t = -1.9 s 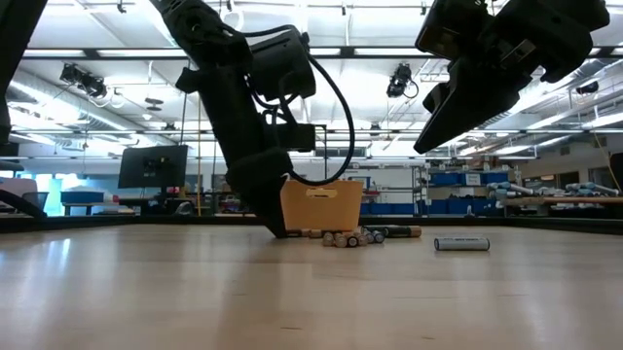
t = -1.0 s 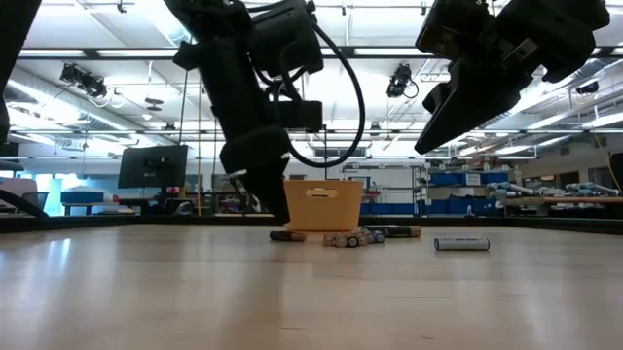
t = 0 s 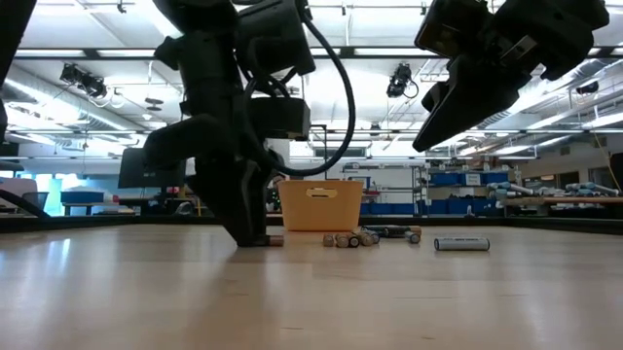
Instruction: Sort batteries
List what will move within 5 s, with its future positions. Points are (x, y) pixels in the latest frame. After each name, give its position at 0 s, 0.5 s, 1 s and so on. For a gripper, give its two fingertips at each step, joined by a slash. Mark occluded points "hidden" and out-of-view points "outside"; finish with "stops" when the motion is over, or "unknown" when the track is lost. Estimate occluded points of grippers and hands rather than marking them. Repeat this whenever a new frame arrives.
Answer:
black and copper battery: (264, 240) (270, 237) (277, 233) (259, 206) (185, 159) (60, 125) hidden hidden hidden hidden hidden
silver battery: (408, 236) (434, 237) (459, 238) (488, 238) (519, 239) (553, 239) (589, 239) (615, 239) hidden hidden hidden
robot's left gripper: (257, 249)/(244, 255) (260, 252)/(255, 255) (272, 240)/(271, 241) (256, 210)/(255, 211) (203, 145)/(200, 144) (3, 117)/outside outside outside outside outside (107, 27)/(106, 26)
robot's right gripper: (422, 143)/(417, 147) (422, 143)/(416, 146) (422, 143)/(416, 146) (422, 143)/(416, 146) (422, 143)/(416, 146) (430, 155)/(424, 157) (434, 154)/(427, 156) (431, 151)/(425, 154) (430, 149)/(423, 152) (430, 146)/(423, 149) (436, 142)/(435, 142)

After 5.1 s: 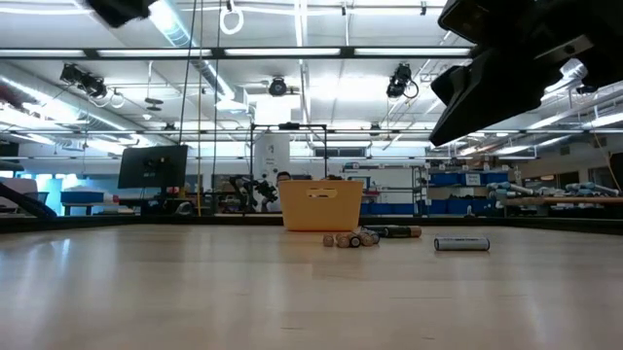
robot's left gripper: (155, 14)/(153, 12) (271, 47)/(270, 47) (283, 79)/(283, 78) (289, 114)/(289, 113) (303, 131)/(303, 130) stops
robot's right gripper: (435, 141)/(435, 141) (441, 138)/(440, 138) (428, 128)/(427, 128) (417, 123)/(416, 124) (416, 122)/(415, 123) (416, 122)/(415, 123) (416, 121)/(415, 122) (414, 118)/(413, 119) (413, 118)/(412, 119) (410, 119)/(409, 120) (399, 126)/(398, 128)

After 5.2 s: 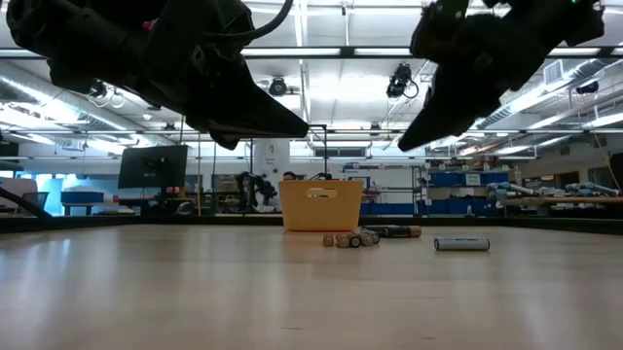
black and copper battery: (402, 231) (402, 231) (402, 231) (402, 231) (399, 231) (405, 221) (383, 207) (353, 192) (324, 178) hidden hidden
black and copper battery: (381, 229) (381, 229) (381, 229) (381, 229) (375, 229) (367, 229) stops
robot's left gripper: (306, 130)/(306, 129) (307, 132)/(307, 132) (305, 135)/(305, 135) (305, 136)/(305, 136) (305, 137)/(305, 136) (305, 137)/(306, 137) (307, 142)/(308, 141) (296, 143)/(297, 143) (270, 156)/(270, 156) stops
robot's right gripper: (401, 144)/(400, 145) (401, 182)/(402, 182) (410, 223)/(407, 217) (416, 244)/(412, 240) (419, 244)/(417, 243) (425, 226)/(422, 225) (416, 175)/(413, 175) (345, 121)/(346, 121) (322, 169)/(323, 169) (335, 194)/(337, 194) (340, 153)/(340, 154)

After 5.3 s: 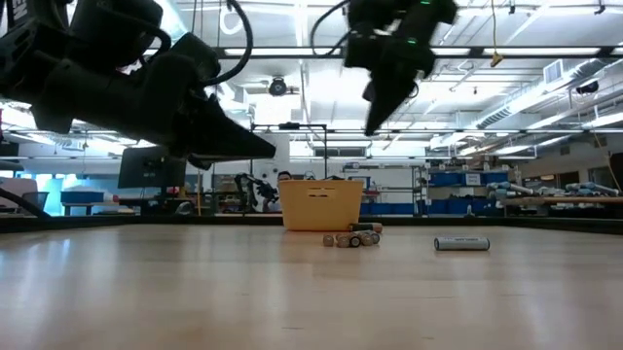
silver battery: (368, 237) (368, 237) (368, 237) (368, 237) (368, 237) (368, 237) (367, 237) (366, 237) (368, 237) (380, 237) (389, 238)
copper-tipped battery: (328, 239) (328, 239) (328, 239) (328, 239) (328, 239) (328, 239) (327, 239) (326, 239) (318, 239) (286, 239) (267, 240)
copper-tipped battery: (341, 240) (341, 240) (341, 240) (341, 240) (341, 240) (341, 240) (340, 240) (339, 240) (334, 240) (311, 241) (306, 241)
copper-tipped battery: (352, 240) (352, 240) (352, 240) (352, 240) (352, 240) (352, 240) (352, 240) (352, 240) (347, 240) (326, 240) (316, 240)
copper-tipped battery: (363, 239) (363, 239) (363, 239) (363, 239) (363, 239) (363, 239) (362, 239) (360, 239) (354, 239) (335, 239) (329, 239)
robot's left gripper: (275, 152)/(275, 151) (298, 174)/(298, 174) (314, 167)/(322, 160) (355, 215)/(377, 200) (361, 223)/(386, 212) (369, 216)/(395, 203) (365, 230)/(391, 219) (362, 242)/(389, 233) (364, 245)/(372, 245) (382, 229)/(384, 229) (385, 206)/(386, 205)
robot's right gripper: (366, 130)/(365, 130) (422, 160)/(422, 160) (436, 152)/(436, 152) (436, 151)/(436, 152) (436, 151)/(436, 152) (436, 151)/(436, 152) (436, 151)/(435, 151) (435, 150)/(435, 151) (435, 149)/(435, 150) (446, 157)/(445, 157) (449, 137)/(446, 139)

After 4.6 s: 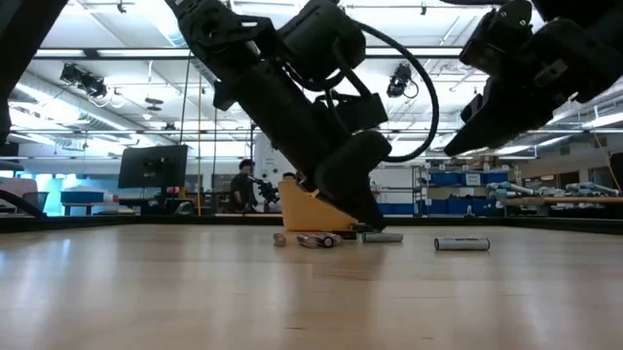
silver battery: (383, 237) (389, 238) (390, 239) (392, 239) (419, 239) (425, 239) (425, 239) (425, 239) (429, 207) (431, 187) hidden
robot's left gripper: (382, 223)/(382, 223) (374, 213)/(378, 212) (376, 237)/(391, 239) (381, 248)/(384, 249) (390, 215)/(390, 215) (387, 197)/(387, 197) (395, 196)/(395, 197) (388, 202)/(388, 202) (389, 195)/(390, 195) (399, 173)/(399, 173) (401, 160)/(401, 160)
robot's right gripper: (447, 152)/(446, 153) (449, 137)/(446, 140) (447, 134)/(444, 136) (448, 136)/(446, 138) (450, 134)/(448, 137) (459, 145)/(455, 149) (453, 217)/(448, 218) (436, 252)/(434, 251) (436, 237)/(434, 237) (451, 158)/(448, 159) outside

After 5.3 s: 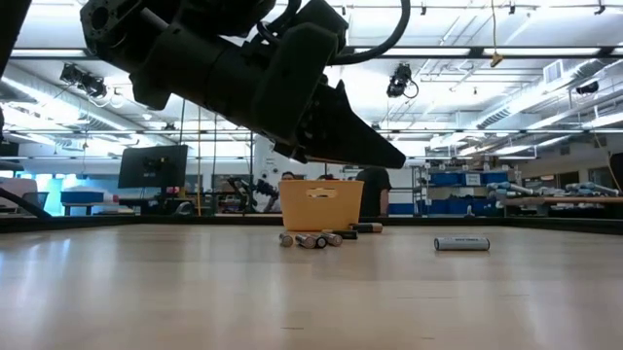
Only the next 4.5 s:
silver battery: (461, 244) (461, 244) (461, 244) (461, 244) (461, 244) (461, 244) (461, 244) (460, 244) (472, 219) (505, 156)
robot's left gripper: (401, 160)/(402, 159) (402, 159)/(402, 159) (402, 159)/(403, 159) (402, 159)/(403, 159) (401, 164)/(401, 164) (395, 177)/(395, 177) (357, 127)/(357, 127) (325, 121)/(324, 121) stops
robot's right gripper: outside outside outside outside outside outside (512, 168)/(511, 169) (467, 212)/(458, 215) (474, 265)/(468, 263) (494, 196)/(490, 197)

